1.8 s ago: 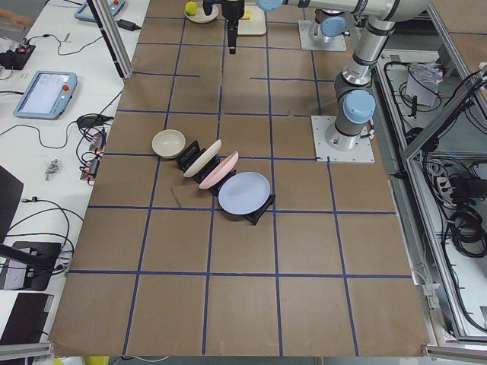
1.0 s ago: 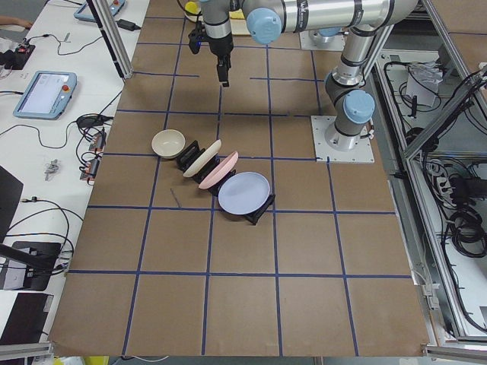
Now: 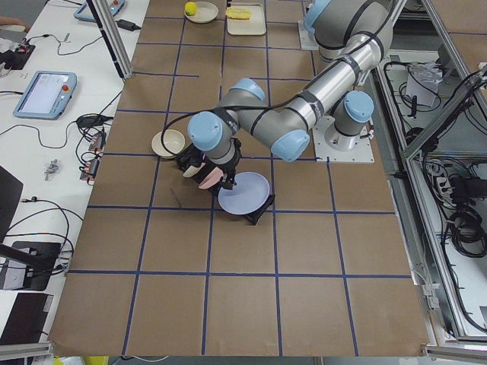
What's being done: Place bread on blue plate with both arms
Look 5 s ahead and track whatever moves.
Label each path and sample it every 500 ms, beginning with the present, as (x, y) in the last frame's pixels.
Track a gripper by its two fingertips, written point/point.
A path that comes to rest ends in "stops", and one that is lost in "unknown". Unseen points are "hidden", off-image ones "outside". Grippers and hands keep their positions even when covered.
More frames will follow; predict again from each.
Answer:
blue plate: (244, 193) (244, 193) (244, 193) (244, 193) (244, 193) (244, 193) hidden hidden hidden (265, 122) (252, 99)
right gripper: (228, 189)/(231, 185) (221, 214)/(224, 208) (217, 229)/(220, 222) (220, 228)/(222, 221) (222, 227)/(225, 220) (225, 225)/(227, 218) (228, 219)/(229, 214) (232, 201)/(234, 197) (239, 167)/(240, 163) (246, 133)/(247, 129) (236, 110)/(236, 106)

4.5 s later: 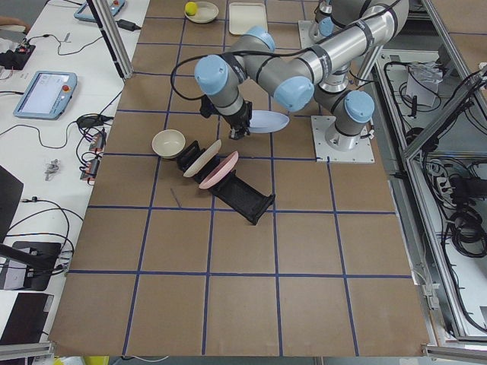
blue plate: (265, 122) (252, 99) (238, 77) (225, 55) (222, 66) (221, 73) stops
right gripper: (246, 133)/(247, 129) (236, 110)/(236, 106) (225, 87)/(226, 84) (215, 64)/(215, 61) (213, 75)/(213, 72) (215, 79)/(214, 75) (224, 69)/(223, 65) (232, 59)/(231, 56) (233, 59)/(232, 55) (232, 61)/(231, 57) (231, 63)/(231, 58)

